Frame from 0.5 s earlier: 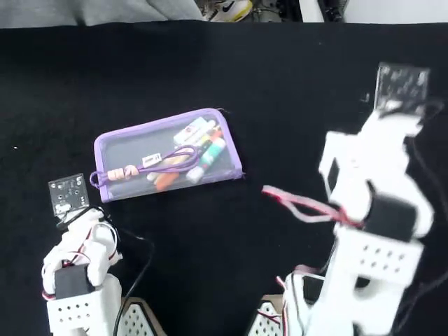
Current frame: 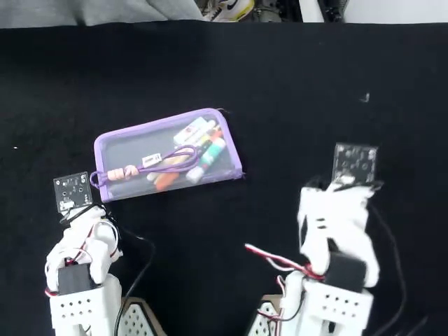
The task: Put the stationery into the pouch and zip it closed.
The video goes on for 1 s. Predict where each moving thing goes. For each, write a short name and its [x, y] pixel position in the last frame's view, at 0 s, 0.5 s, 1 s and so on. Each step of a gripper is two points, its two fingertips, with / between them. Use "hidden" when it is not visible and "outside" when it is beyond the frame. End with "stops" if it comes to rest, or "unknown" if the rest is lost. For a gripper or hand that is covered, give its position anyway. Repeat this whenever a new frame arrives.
right gripper: [331, 228]/[322, 225] [317, 247]/[309, 246] [314, 255]/[307, 254]

